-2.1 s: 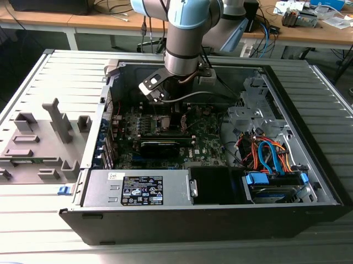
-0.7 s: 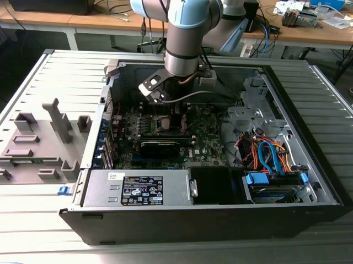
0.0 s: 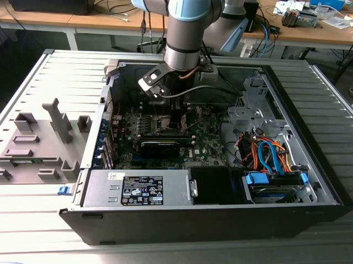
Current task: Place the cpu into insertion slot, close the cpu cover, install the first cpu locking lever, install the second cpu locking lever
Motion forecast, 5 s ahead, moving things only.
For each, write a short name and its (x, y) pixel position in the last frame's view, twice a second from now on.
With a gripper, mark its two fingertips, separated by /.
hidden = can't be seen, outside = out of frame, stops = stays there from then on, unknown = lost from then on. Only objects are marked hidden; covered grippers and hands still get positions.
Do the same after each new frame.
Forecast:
gripper: (173, 128)/(173, 116) (173, 126)/(173, 114) (173, 124)/(173, 116) (173, 121)/(173, 119) (173, 121)/(173, 120) (173, 122)/(173, 122) (173, 124)/(173, 123) (173, 124)/(173, 124) (173, 119)/(173, 118) (174, 114)/(174, 113) (174, 111)/(174, 111)

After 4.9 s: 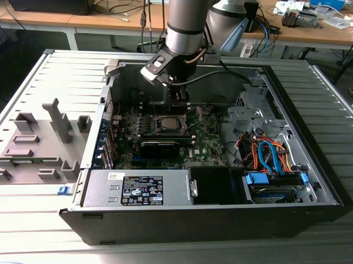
gripper: (174, 111)/(174, 111) (174, 112)/(174, 111) (174, 112)/(174, 112) (175, 113)/(175, 112) (176, 113)/(176, 113) (176, 113)/(176, 113) (176, 113)/(176, 113) (177, 113)/(177, 113) (177, 113)/(177, 113) (179, 113)/(179, 112) (186, 112)/(186, 112)

